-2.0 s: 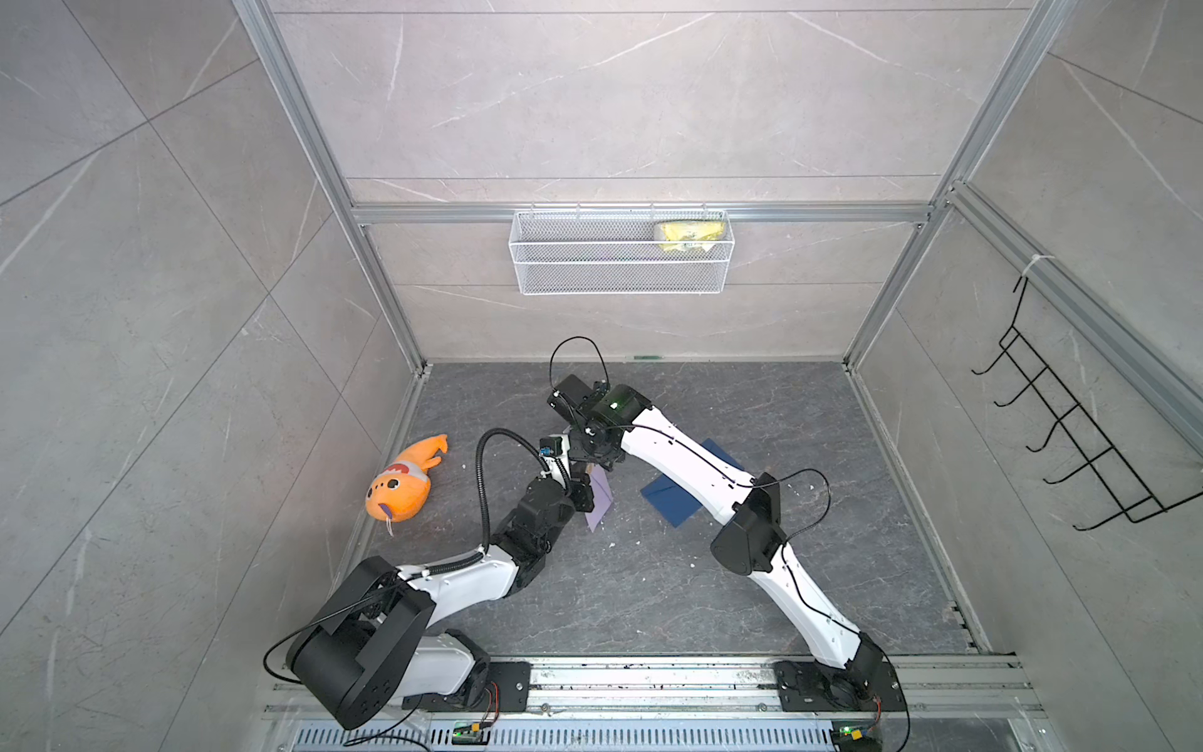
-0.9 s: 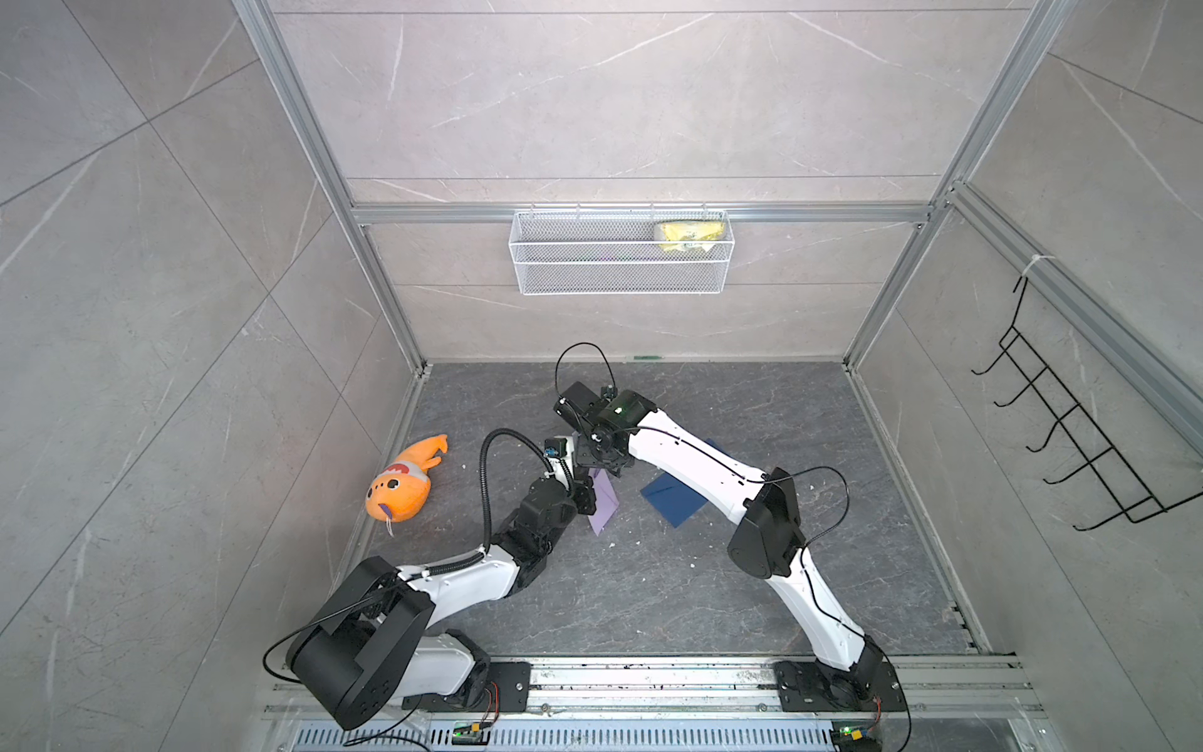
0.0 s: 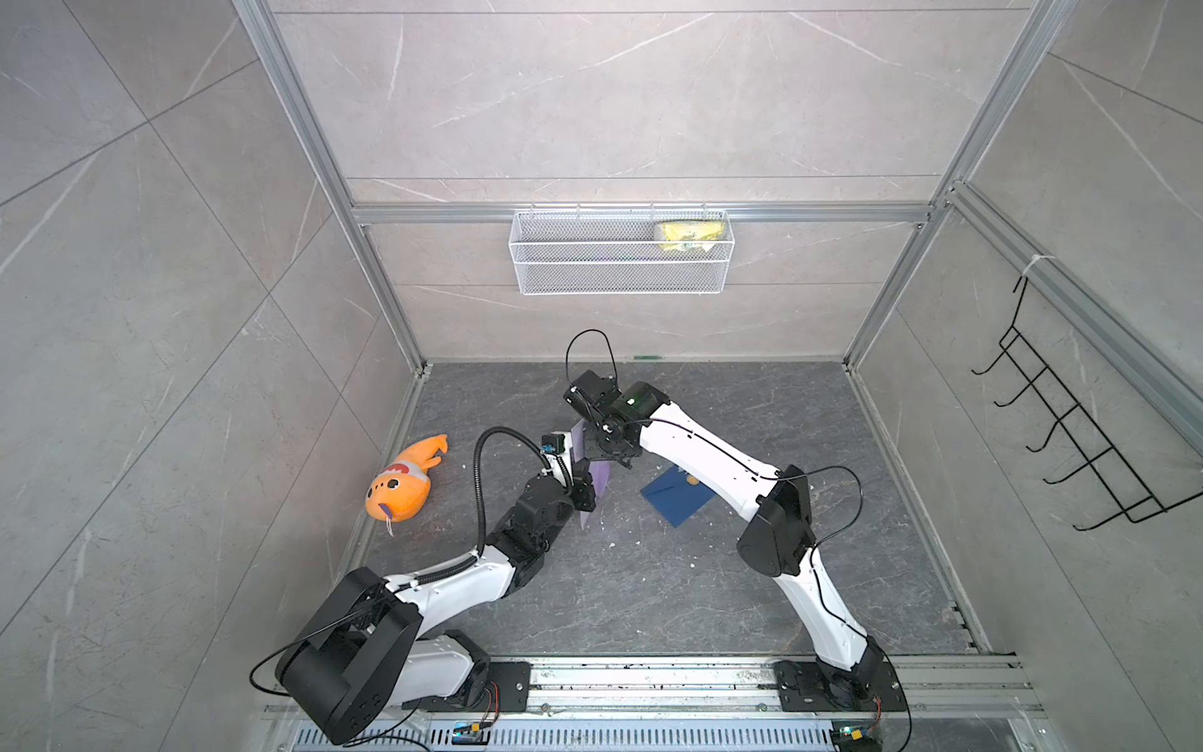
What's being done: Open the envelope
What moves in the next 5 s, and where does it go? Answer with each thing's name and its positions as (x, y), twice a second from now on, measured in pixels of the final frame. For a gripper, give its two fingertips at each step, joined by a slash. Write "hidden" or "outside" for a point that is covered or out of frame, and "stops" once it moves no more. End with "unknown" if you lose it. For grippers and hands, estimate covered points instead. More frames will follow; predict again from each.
purple envelope: (586, 470) (596, 453) (590, 449) (571, 456) (569, 458) (575, 452) (578, 455) (578, 459) (572, 455) (565, 452) (561, 451)
robot's left gripper: (586, 458)/(587, 459) (592, 449)/(592, 449) (581, 444)/(583, 444) (560, 451)/(561, 450) (554, 461)/(555, 458) (549, 467)/(569, 443) (550, 468)/(593, 454) (585, 469)/(628, 469) (570, 470)/(610, 465) (552, 457)/(591, 451) (528, 450)/(569, 436)
robot's right gripper: (607, 448)/(608, 448) (608, 432)/(617, 430) (616, 422)/(637, 420) (622, 426)/(643, 424) (655, 447)/(690, 446) (676, 443)/(715, 444) (683, 451)/(721, 453) (682, 459)/(718, 462) (679, 473)/(714, 477) (672, 494)/(704, 499) (675, 473)/(708, 478)

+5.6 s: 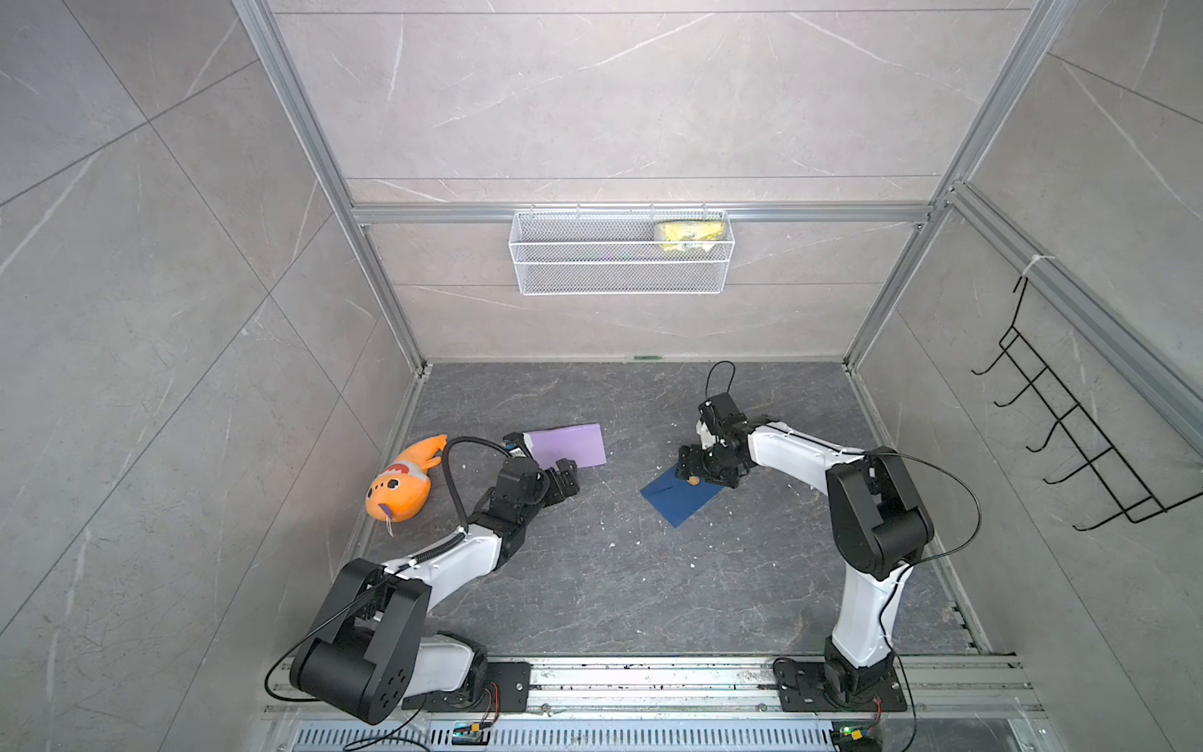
blue envelope with gold seal: (690, 483) (654, 510) (645, 517) (654, 511) (656, 509) (650, 509) (650, 509) (650, 509) (653, 507) (646, 516) (635, 535)
robot's left gripper: (535, 478)/(573, 464) (535, 477)/(574, 463) (542, 478)/(578, 466) (574, 505)/(610, 496) (613, 510)/(647, 504) (626, 501)/(658, 496) (619, 505)/(652, 500) (614, 519)/(650, 515) (652, 540)/(686, 536) (607, 519)/(639, 507) (589, 494)/(622, 482)
robot's right gripper: (677, 475)/(709, 480) (637, 510)/(669, 514) (658, 484)/(692, 487) (690, 467)/(719, 473) (687, 483)/(713, 490) (675, 473)/(696, 484) (675, 474)/(697, 485) (660, 458)/(682, 466) (644, 465)/(666, 473) (656, 489)/(678, 496) (650, 504)/(674, 511)

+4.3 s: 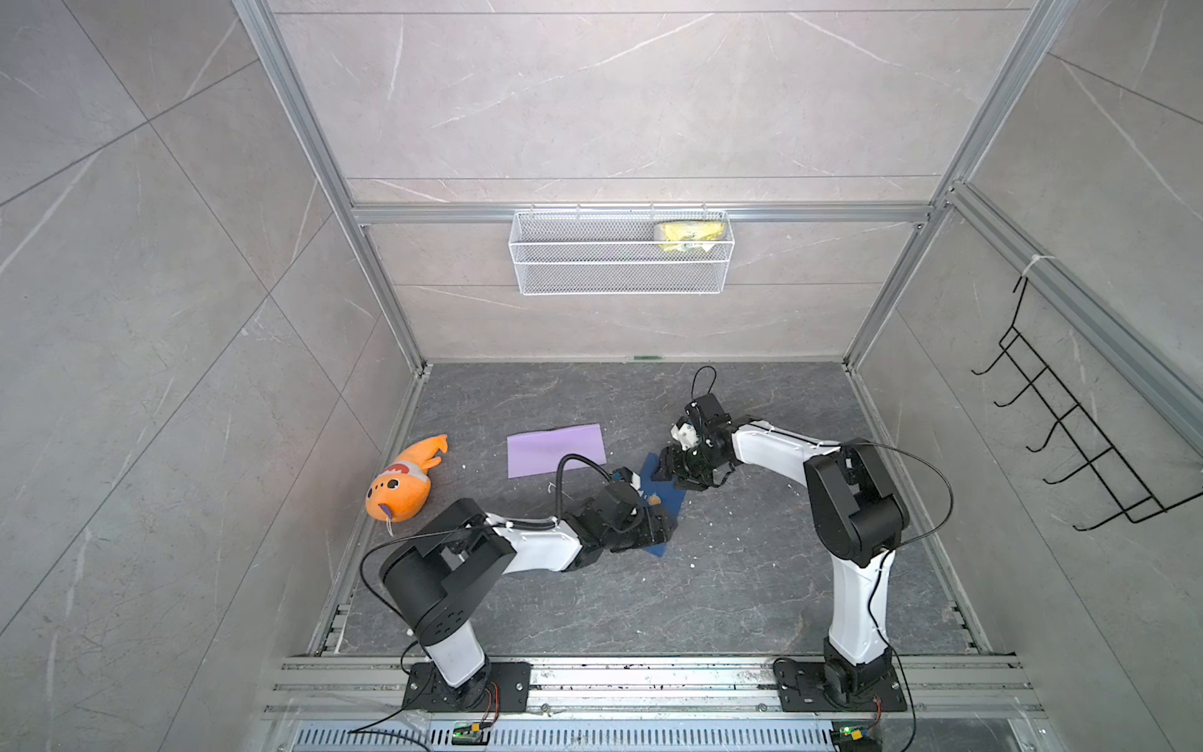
blue envelope with gold seal: (654, 504) (635, 534) (637, 533) (641, 530) (644, 526) (641, 512) (638, 499) stops
robot's left gripper: (642, 530)/(674, 522) (594, 499)/(626, 487) (596, 495)/(631, 485) (625, 548)/(662, 543) (624, 552)/(660, 545) (608, 499)/(639, 487) (605, 467)/(636, 458) (588, 474)/(620, 463) (590, 475)/(623, 466) (583, 480)/(614, 468) (595, 487)/(621, 474)
robot's right gripper: (652, 479)/(674, 487) (644, 525)/(668, 531) (643, 469)/(667, 475) (642, 477)/(665, 483) (638, 491)/(662, 496) (644, 501)/(668, 506) (646, 488)/(671, 492) (646, 471)/(671, 475) (671, 515)/(698, 523) (647, 479)/(671, 485) (630, 467)/(651, 472)

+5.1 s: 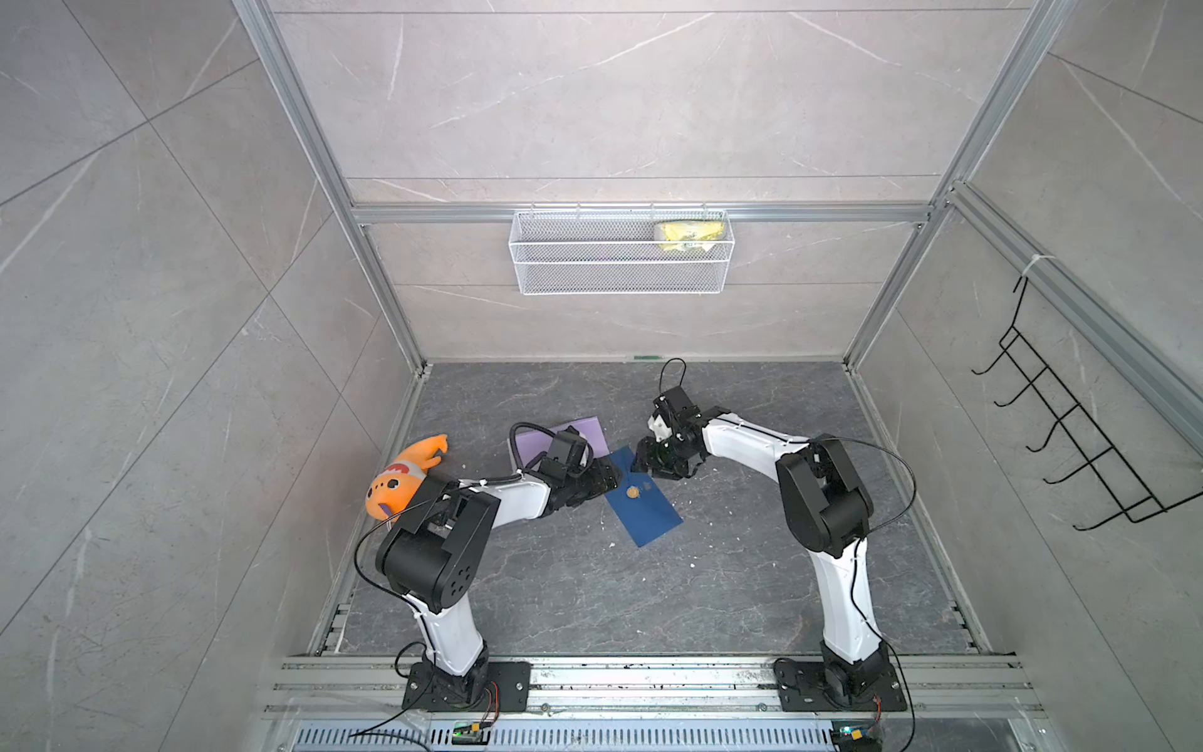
robot's left gripper: (595, 488)/(622, 475) (601, 488)/(628, 474) (602, 483)/(628, 468) (603, 483)/(630, 468) (574, 484)/(606, 470) (584, 469)/(615, 455) (587, 465)/(614, 448) (599, 464)/(620, 445) (578, 472)/(608, 457) stops
robot's right gripper: (631, 470)/(652, 475) (631, 473)/(651, 479) (631, 473)/(651, 479) (628, 474)/(648, 480) (632, 476)/(652, 482) (623, 466)/(642, 473) (622, 467)/(641, 474) (620, 464)/(639, 472) (627, 461)/(647, 467) (630, 447)/(650, 451) (646, 473)/(666, 477)

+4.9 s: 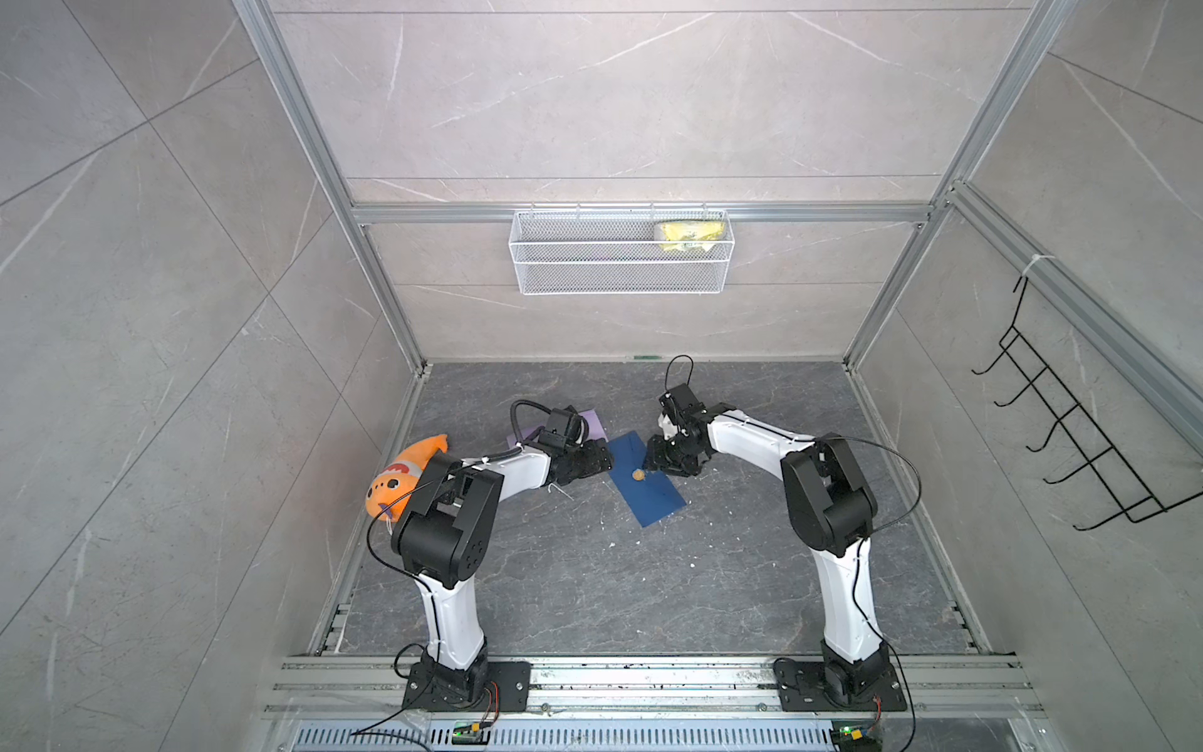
blue envelope with gold seal: (643, 478) (643, 490) (643, 494) (642, 495) (633, 504) (626, 506) (619, 507) stops
robot's left gripper: (583, 470)/(613, 459) (588, 468)/(617, 456) (596, 469)/(624, 458) (599, 482)/(629, 472) (610, 472)/(639, 461) (607, 472)/(636, 461) (598, 478)/(630, 470) (595, 476)/(628, 469) (603, 482)/(634, 474) (607, 473)/(637, 466) (605, 472)/(635, 464)
robot's right gripper: (643, 468)/(664, 473) (648, 490)/(669, 496) (642, 460)/(662, 467) (626, 440)/(645, 446) (639, 465)/(659, 471) (648, 467)/(669, 473) (646, 465)/(667, 473) (644, 464)/(665, 472) (638, 463)/(658, 472) stops

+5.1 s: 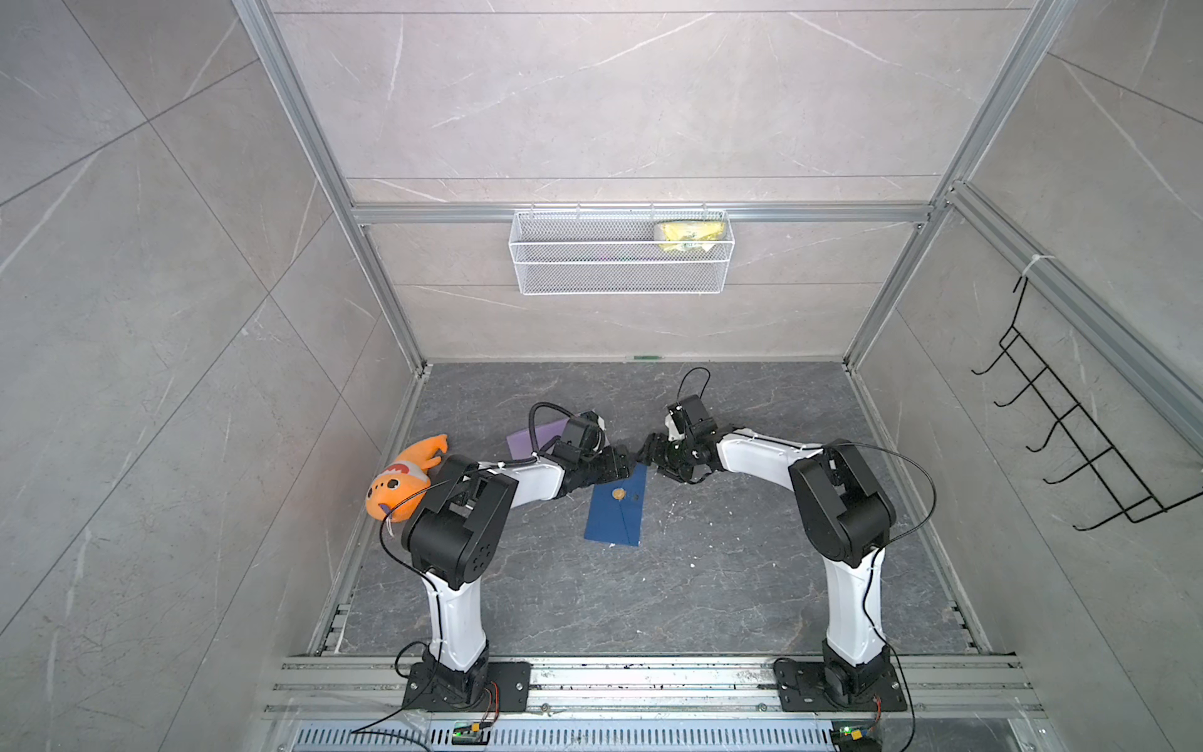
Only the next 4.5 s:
robot's left gripper: (605, 472)/(635, 464) (597, 469)/(628, 460) (595, 468)/(626, 458) (598, 459)/(624, 444) (598, 459)/(623, 444) (595, 465)/(622, 449) (591, 469)/(619, 454) (587, 489)/(618, 474) (606, 478)/(631, 460) (614, 471)/(636, 450)
robot's right gripper: (635, 459)/(657, 470) (634, 466)/(655, 475) (624, 465)/(646, 475) (611, 459)/(628, 473) (611, 463)/(628, 476) (621, 457)/(642, 468) stops

